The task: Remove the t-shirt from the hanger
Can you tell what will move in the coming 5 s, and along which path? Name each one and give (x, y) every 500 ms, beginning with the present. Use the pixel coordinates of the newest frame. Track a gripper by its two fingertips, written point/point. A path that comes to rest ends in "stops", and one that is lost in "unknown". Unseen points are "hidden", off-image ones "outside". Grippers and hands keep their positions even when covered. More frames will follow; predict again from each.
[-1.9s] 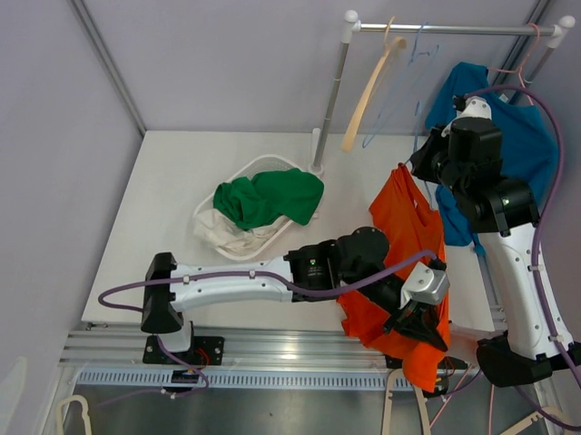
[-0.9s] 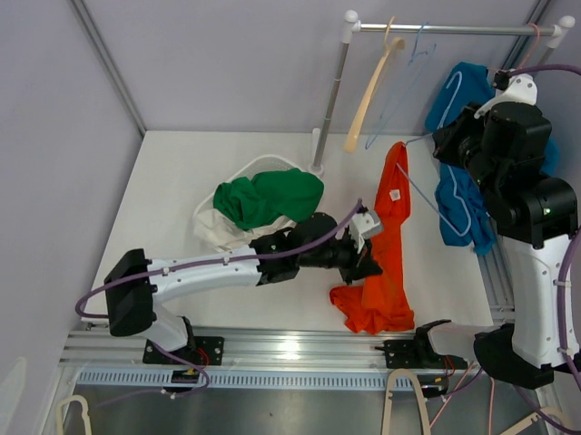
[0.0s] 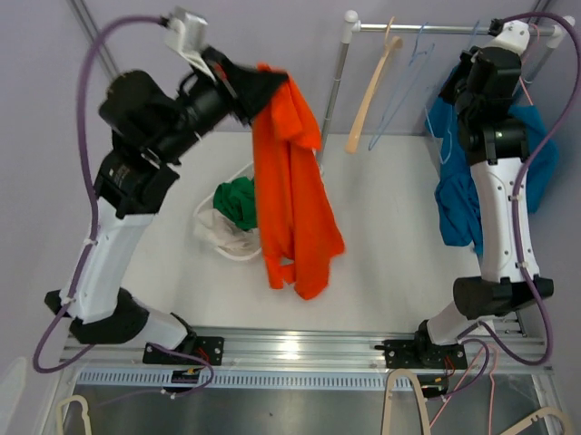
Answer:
orange t-shirt: (292, 186) (256, 170) (238, 162) (233, 165) (239, 163) (245, 162) (255, 206) (259, 211) stops
light blue wire hanger: (448, 104) (443, 84) (445, 77) (457, 81) (461, 80) (466, 79) (446, 77) (424, 83) (426, 90) (437, 95) (433, 93)
robot's left gripper: (287, 72)/(287, 72) (255, 44)/(255, 44) (255, 59)/(255, 59) (243, 50)/(243, 50) (256, 26)/(256, 26) (221, 31)/(221, 31) (242, 163)/(242, 163) (254, 215)/(254, 215) (257, 220)/(265, 216) (239, 212)/(262, 199) (235, 205)/(257, 195)
robot's right gripper: (455, 76)/(455, 76) (448, 36)/(448, 36) (452, 47)/(452, 47) (476, 46)/(476, 46) (502, 49)/(502, 49) (480, 51)/(480, 51) (455, 49)/(455, 49) (429, 60)/(429, 60) (427, 72)/(433, 73) (493, 45)/(521, 57) (494, 60)/(529, 75)

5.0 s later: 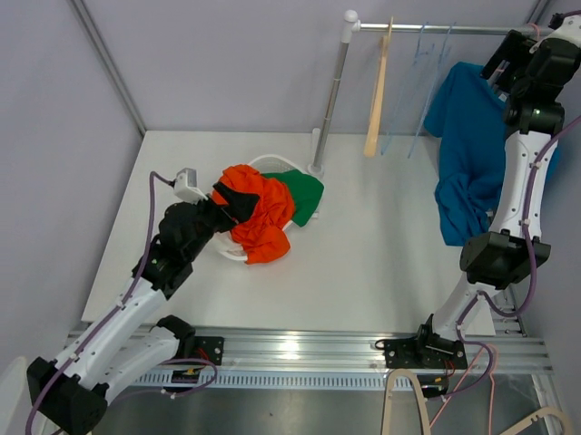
blue t-shirt: (487, 152) (482, 150) (478, 148) (476, 148) (472, 149) (470, 151) (473, 150) (466, 149) (462, 144) (454, 155) (444, 190)
pink wire hanger: (517, 85) (514, 84) (510, 82) (508, 82) (505, 83) (504, 83) (502, 83) (498, 82) (494, 76) (487, 91) (482, 118)
robot's left gripper: (234, 205)/(257, 196) (230, 210)/(253, 202) (231, 205)/(256, 198) (231, 205)/(257, 199) (228, 204)/(254, 199) (227, 203)/(254, 199) (228, 203)/(255, 199) (229, 205)/(256, 201) (225, 206)/(252, 202) (231, 208)/(256, 210) (319, 230)/(339, 259)
robot's right gripper: (493, 62)/(529, 76) (517, 68)/(551, 80) (507, 82)/(531, 91) (505, 78)/(516, 82) (502, 55)/(518, 59) (495, 56)/(512, 60) (499, 62)/(510, 65) (498, 66)/(498, 66) (494, 60)/(494, 60) (494, 80)/(494, 80) (498, 107)/(498, 107)

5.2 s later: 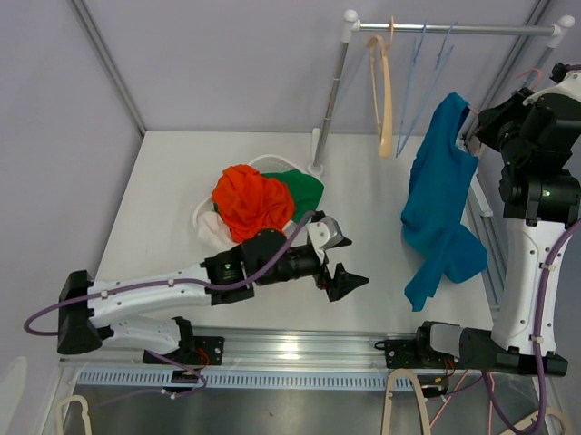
blue t-shirt: (440, 205) (434, 210) (434, 216) (435, 232) (409, 245) (381, 256) (327, 219) (267, 155) (261, 170) (267, 204) (268, 205)
pink wire hanger: (479, 129) (468, 145) (465, 146) (463, 148) (468, 150) (473, 153) (470, 121) (471, 92) (475, 84) (462, 83) (456, 94)
robot's left gripper: (352, 242)/(368, 277) (406, 239)/(421, 280) (436, 261)/(439, 270) (448, 329)/(448, 329) (419, 360)/(419, 360) (337, 224)/(337, 224) (322, 109)/(322, 109) (258, 5)/(258, 5) (247, 100)/(247, 100) (241, 195)/(241, 195) (249, 209)/(249, 209)
robot's right gripper: (486, 114)/(486, 114) (469, 128)/(469, 128) (468, 126)/(468, 126) (464, 121)/(464, 121) (465, 123)/(465, 123) (482, 125)/(482, 125) (475, 84)/(475, 84) (499, 52)/(499, 52) (488, 41)/(488, 41) (471, 51)/(471, 51) (463, 66)/(463, 66)

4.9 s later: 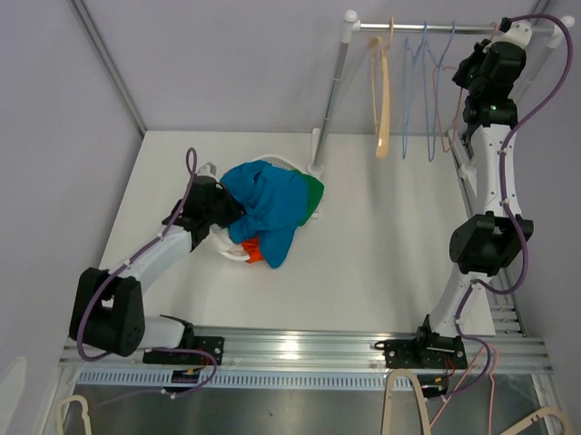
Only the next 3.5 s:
robot's left gripper: (246, 210)/(246, 210) (252, 210)/(259, 205) (250, 208)/(265, 197) (252, 204)/(267, 193) (234, 187)/(254, 176) (216, 192)/(243, 183) (204, 218)/(230, 219) (207, 223)/(234, 225)
robot's right gripper: (463, 64)/(463, 64) (457, 63)/(470, 68) (465, 59)/(500, 77) (474, 81)/(514, 101) (462, 101)/(502, 119) (447, 125)/(487, 136) (435, 189)/(473, 188) (420, 209)/(455, 211)

